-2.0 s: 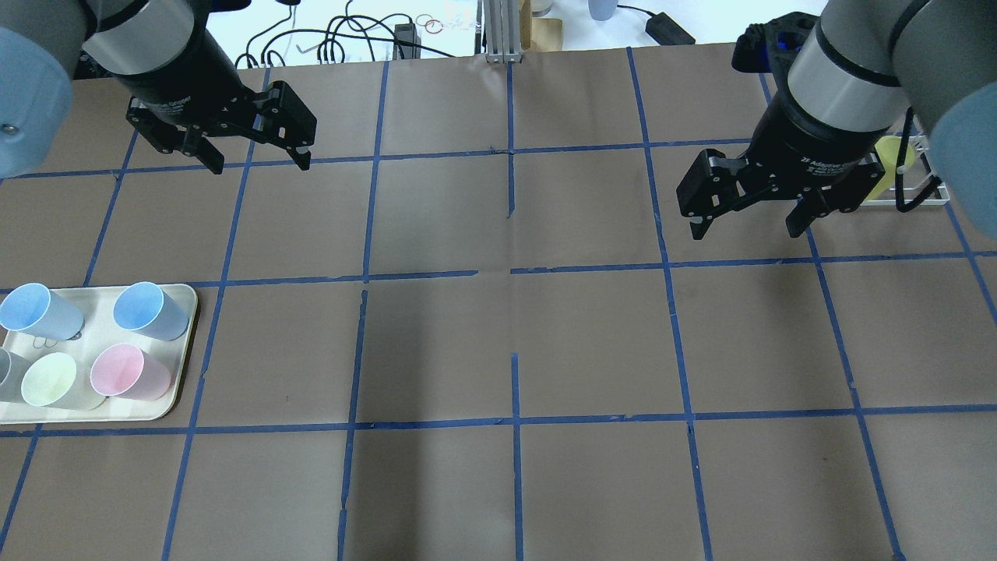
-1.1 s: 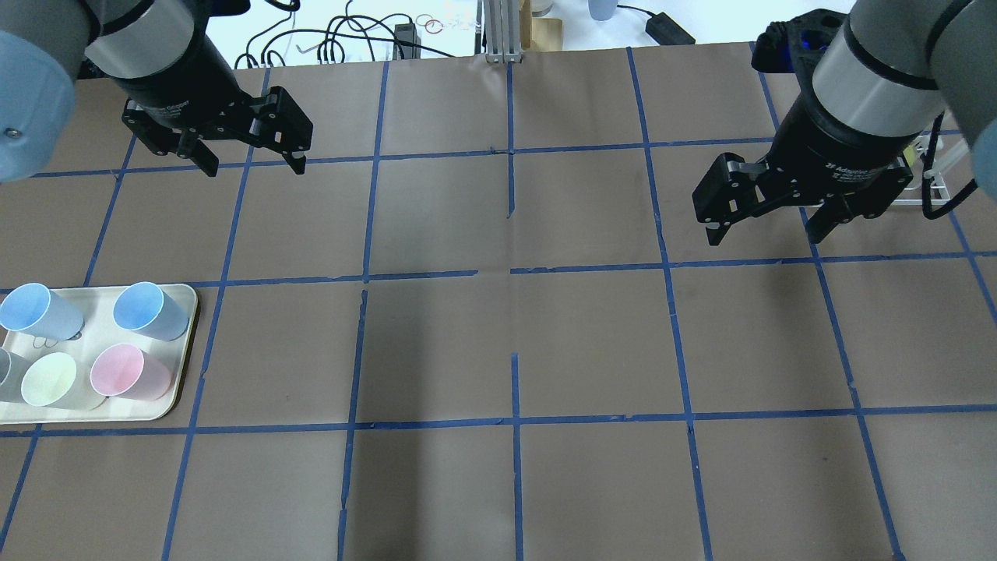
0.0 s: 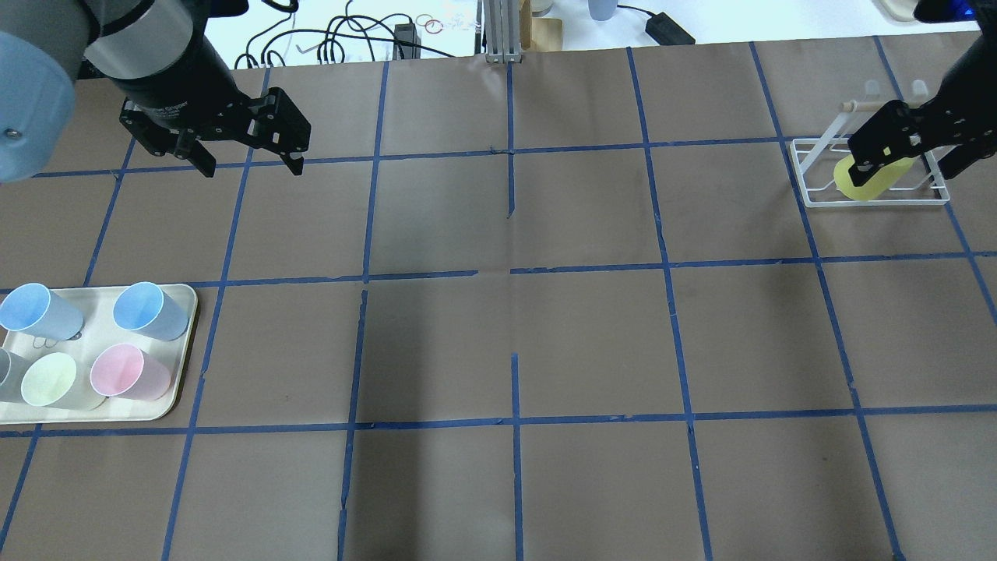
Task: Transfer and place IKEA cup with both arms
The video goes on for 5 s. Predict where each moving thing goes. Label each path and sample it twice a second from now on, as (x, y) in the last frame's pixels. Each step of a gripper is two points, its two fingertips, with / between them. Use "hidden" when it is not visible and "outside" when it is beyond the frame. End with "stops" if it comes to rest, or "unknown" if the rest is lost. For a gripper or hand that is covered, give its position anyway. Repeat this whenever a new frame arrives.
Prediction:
yellow cup: (872, 170) (872, 170) (872, 170) (872, 170) (872, 170) (872, 170) (872, 170) (872, 170) (871, 170) (874, 166) (902, 154)
robot's right gripper: (856, 178)/(940, 172) (884, 167)/(956, 153) (883, 162)/(945, 140) (888, 167)/(945, 145) (872, 171)/(927, 150) (865, 169)/(918, 148) (857, 170)/(908, 150) (860, 170)/(912, 149) (864, 171)/(905, 154) (869, 167)/(906, 152) (896, 153)/(937, 136)

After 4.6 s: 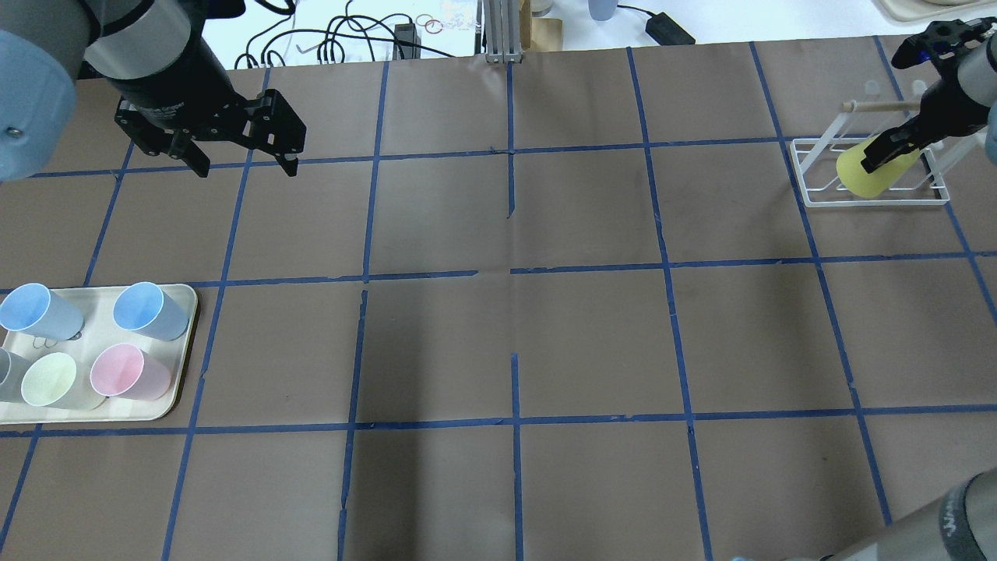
yellow cup: (875, 165) (912, 150) (927, 138) (783, 142) (625, 146) (523, 111) (484, 78) (479, 60) (465, 66) (452, 72) (449, 73)
robot's left gripper: (210, 170)/(291, 169) (210, 170)/(291, 169) (208, 170)/(289, 169) (195, 170)/(272, 165) (220, 190)/(282, 172) (301, 202)/(344, 165) (359, 167)/(381, 111) (371, 107)/(378, 36) (388, 77)/(393, 2) (422, 86)/(432, 15) (436, 70)/(442, 34)
robot's right gripper: (873, 163)/(910, 147) (907, 150)/(950, 130) (932, 137)/(979, 115) (796, 141)/(836, 122) (607, 146)/(647, 143) (509, 96)/(544, 119) (486, 46)/(504, 92) (490, 36)/(499, 88) (477, 45)/(487, 96) (461, 50)/(473, 102) (460, 50)/(472, 103)

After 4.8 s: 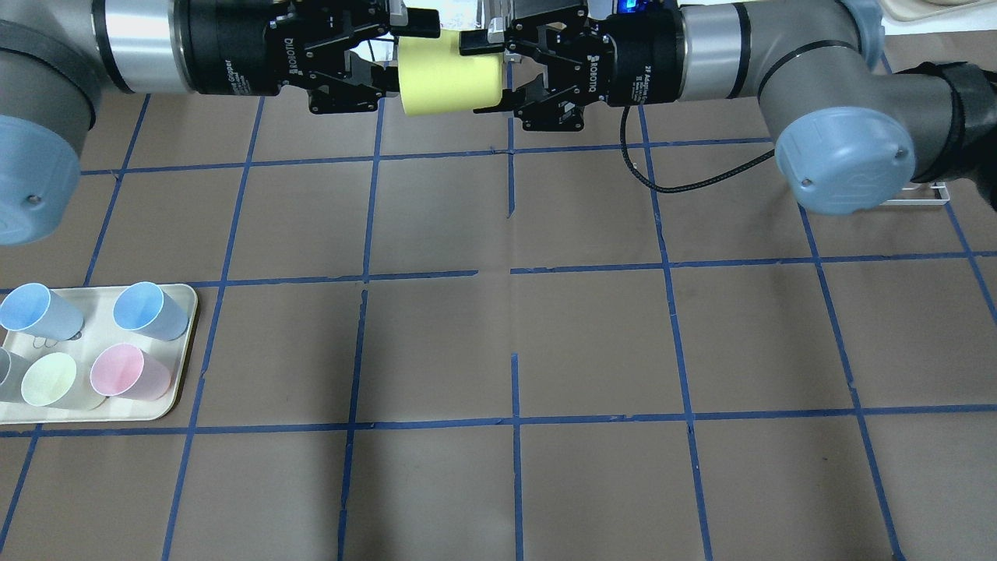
yellow cup: (449, 73) (450, 73) (450, 77) (447, 79) (395, 119) (295, 159) (174, 191) (86, 221) (64, 260) (73, 292) (83, 314)
robot's left gripper: (429, 81)/(438, 21) (437, 63)/(440, 43) (435, 55)/(435, 50) (434, 54)/(434, 51) (408, 95)/(409, 93) (315, 154)/(318, 153) (182, 184)/(184, 184) (95, 224)/(97, 224) (75, 263)/(77, 263) (87, 292)/(88, 293) (95, 310)/(97, 311)
robot's right gripper: (460, 50)/(472, 102) (460, 50)/(472, 102) (460, 47)/(472, 102) (478, 26)/(492, 105) (565, 24)/(579, 96) (623, 119)/(665, 164) (662, 178)/(728, 206) (680, 213)/(764, 223) (697, 221)/(784, 230) (698, 233)/(785, 242) (699, 232)/(786, 242)

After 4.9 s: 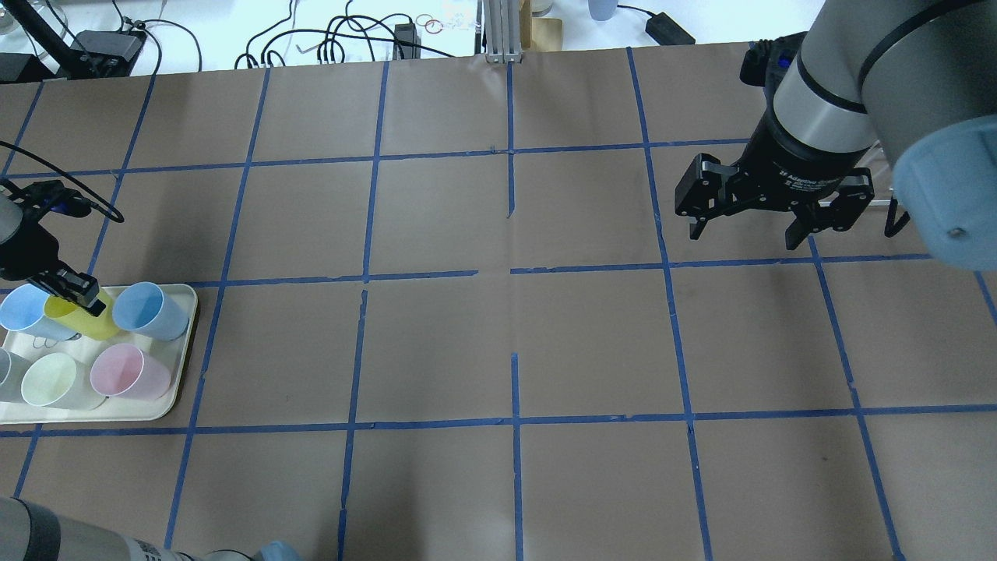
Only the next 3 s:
robot's left gripper: (98, 308)/(99, 309) (91, 314)/(92, 315) (81, 312)/(103, 319) (45, 288)/(92, 302) (66, 251)/(125, 259) (163, 232)/(236, 231) (239, 209)/(317, 200)

